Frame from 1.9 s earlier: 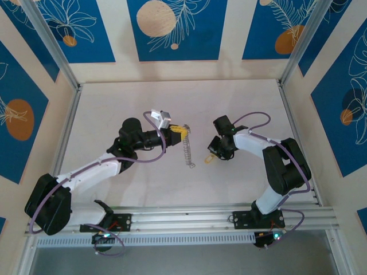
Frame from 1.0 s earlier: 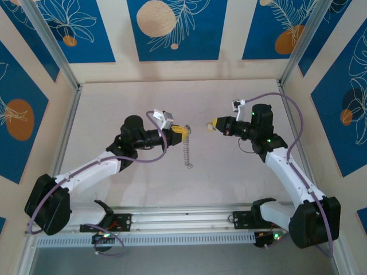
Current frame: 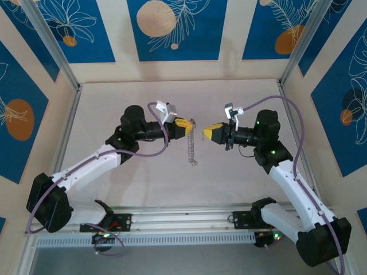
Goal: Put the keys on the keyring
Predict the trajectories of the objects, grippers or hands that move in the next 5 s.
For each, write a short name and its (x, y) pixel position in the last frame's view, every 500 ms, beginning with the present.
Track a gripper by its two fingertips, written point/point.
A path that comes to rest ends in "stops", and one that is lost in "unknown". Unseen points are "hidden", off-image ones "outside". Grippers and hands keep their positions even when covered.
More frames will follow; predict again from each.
large metal keyring with clips: (192, 143) (195, 145) (196, 147) (195, 146) (194, 146) (194, 146) (197, 145) (196, 144) (195, 145) (192, 148) (189, 152)
key with yellow tag: (204, 136) (200, 133) (200, 132) (200, 132) (200, 133) (201, 133) (202, 135) (205, 153) (219, 181) (221, 184) (221, 184)
robot's left gripper: (192, 127)/(192, 127) (194, 131)/(194, 131) (196, 132)/(196, 132) (196, 132)/(196, 132) (196, 131)/(196, 131) (196, 131)/(196, 131) (196, 130)/(196, 131) (197, 129)/(197, 129) (196, 129)/(196, 129) (193, 135)/(193, 135) (191, 139)/(191, 139)
robot's right gripper: (207, 124)/(207, 124) (205, 120)/(205, 120) (204, 118)/(204, 118) (210, 117)/(210, 117) (206, 120)/(206, 120) (204, 120)/(204, 120) (205, 118)/(205, 118) (208, 119)/(208, 119) (216, 121)/(216, 121) (224, 150)/(231, 154) (219, 147)/(226, 151)

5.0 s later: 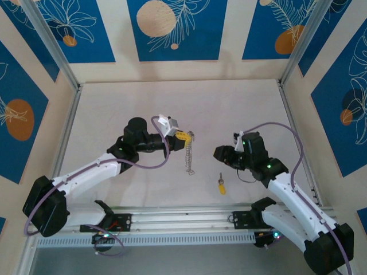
large metal keyring with clips: (189, 152) (192, 150) (194, 142) (194, 140) (193, 141) (194, 141) (198, 140) stops
robot's left gripper: (191, 139)/(191, 139) (192, 133)/(192, 133) (193, 125)/(193, 125) (193, 123)/(193, 123) (194, 123)/(194, 123) (193, 123)/(193, 123) (195, 121)/(195, 125) (197, 120)/(197, 123) stops
robot's right gripper: (219, 148)/(226, 152) (213, 114)/(217, 112) (206, 117)/(207, 114) (200, 118)/(201, 115) (198, 115)/(199, 113) (198, 114)/(198, 114) (202, 112)/(202, 111) stops

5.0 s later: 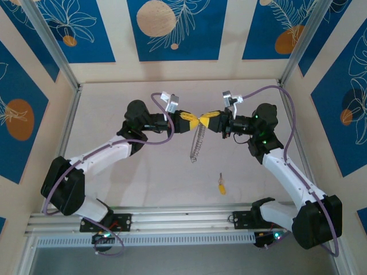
large metal keyring with clips: (198, 139) (196, 139) (192, 143) (189, 146) (186, 150) (187, 149) stops
key with yellow tag: (221, 184) (221, 184) (221, 184) (221, 184) (221, 184) (221, 185) (221, 185) (221, 185) (221, 185) (218, 173) (212, 149)
robot's left gripper: (199, 122)/(199, 122) (193, 124)/(193, 124) (186, 132)/(186, 133) (185, 135)/(185, 135) (185, 136)/(185, 136) (185, 136)/(185, 136) (185, 135)/(185, 136) (186, 135)/(186, 135) (186, 135)/(186, 135) (186, 135)/(186, 135) (188, 131)/(188, 131)
robot's right gripper: (203, 110)/(203, 110) (227, 110)/(232, 111) (225, 165)/(231, 169) (225, 178)/(231, 180) (223, 175)/(227, 176) (223, 175)/(227, 177) (224, 175)/(228, 177) (224, 176)/(229, 178) (224, 178)/(227, 179) (225, 172)/(225, 172) (217, 132)/(217, 132)

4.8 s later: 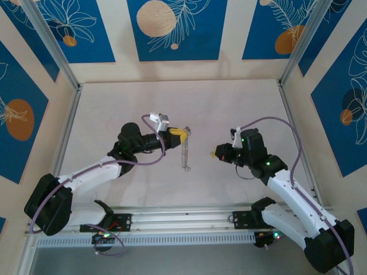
large metal keyring with clips: (186, 149) (191, 145) (197, 142) (197, 142) (198, 142) (198, 142) (200, 142) (200, 140) (200, 139) (200, 136) (200, 134)
key with yellow tag: (213, 154) (209, 141) (204, 135) (202, 131) (203, 130) (203, 130) (203, 129) (202, 128) (202, 127) (202, 124) (203, 122)
robot's left gripper: (186, 134)/(186, 134) (191, 128)/(191, 128) (197, 127)/(197, 127) (198, 127)/(198, 127) (199, 128)/(199, 128) (199, 127)/(199, 127) (200, 126)/(200, 126) (200, 125)/(200, 125) (199, 124)/(199, 124) (198, 119)/(198, 119) (200, 116)/(200, 116)
robot's right gripper: (220, 146)/(220, 146) (215, 123)/(215, 123) (207, 120)/(207, 120) (206, 117)/(206, 117) (205, 116)/(205, 116) (210, 116)/(210, 116) (209, 118)/(210, 118) (209, 119)/(209, 119) (209, 121)/(210, 121) (211, 118)/(213, 118) (212, 108)/(215, 107)

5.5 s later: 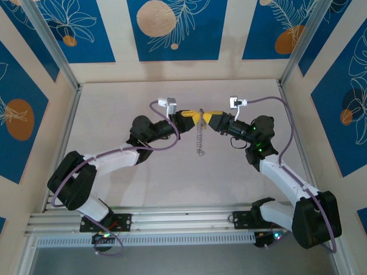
large metal keyring with clips: (200, 132) (200, 132) (196, 128) (193, 128) (192, 130) (191, 132) stops
key with yellow tag: (204, 122) (203, 121) (201, 119) (200, 117) (198, 117) (196, 117) (194, 119) stops
robot's left gripper: (200, 115)/(200, 115) (199, 114)/(199, 114) (195, 112)/(197, 116) (183, 108)/(187, 114) (181, 101)/(183, 109) (183, 107)/(184, 114) (184, 108)/(185, 115) (187, 110)/(187, 114) (190, 112)/(190, 115) (190, 114)/(190, 115) (191, 116)/(191, 116)
robot's right gripper: (208, 107)/(209, 107) (208, 107)/(208, 107) (207, 104)/(207, 104) (202, 100)/(202, 100) (197, 104)/(197, 104) (196, 106)/(197, 106) (195, 107)/(195, 107) (193, 107)/(193, 107) stops

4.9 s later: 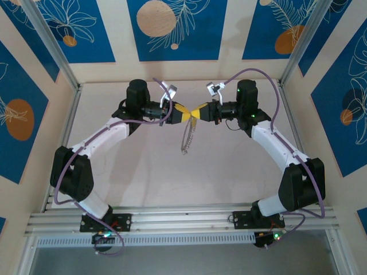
robot's left gripper: (191, 115)/(191, 117) (191, 117)/(191, 117) (189, 112)/(189, 112) stops
robot's right gripper: (192, 107)/(192, 107) (194, 105)/(195, 104) (205, 111)/(208, 110) (198, 109)/(202, 107) (196, 110)/(198, 107) (196, 110)/(196, 110) (203, 106)/(205, 104) (198, 100)/(200, 98) (198, 100)/(199, 99) (196, 101)/(198, 100) (196, 102)/(197, 102)

